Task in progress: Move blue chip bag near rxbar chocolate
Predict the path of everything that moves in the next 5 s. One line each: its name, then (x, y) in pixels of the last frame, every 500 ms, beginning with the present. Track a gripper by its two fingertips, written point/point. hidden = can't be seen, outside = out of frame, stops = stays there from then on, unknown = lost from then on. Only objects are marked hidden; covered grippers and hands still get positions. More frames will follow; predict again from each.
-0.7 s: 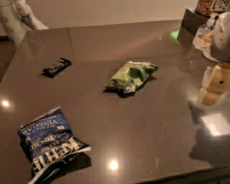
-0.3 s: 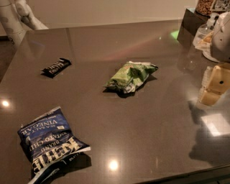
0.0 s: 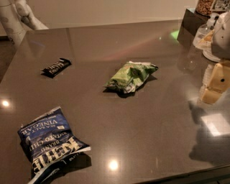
blue Kettle chip bag: (51, 144) (51, 144) (51, 144) (51, 144) (51, 144) (51, 144) (51, 144) (49, 141) (48, 138) (50, 129) (53, 111)
robot gripper: (203, 106)/(198, 46) (182, 103)/(176, 43) (153, 110)/(146, 47) (123, 124)/(116, 58) (100, 145)/(95, 77) (80, 156)/(78, 93) (70, 162)/(70, 101) (67, 159)/(67, 117) (64, 155)/(64, 132) (64, 144)/(64, 136) (69, 118)/(69, 114)

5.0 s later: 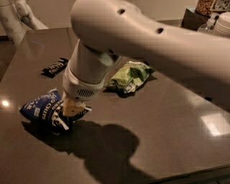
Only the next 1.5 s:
blue Kettle chip bag: (53, 111) (60, 86) (65, 72) (66, 72)
robot gripper: (69, 118)/(69, 114) (73, 94)/(73, 89) (74, 79)/(74, 75) (74, 78)/(73, 74)

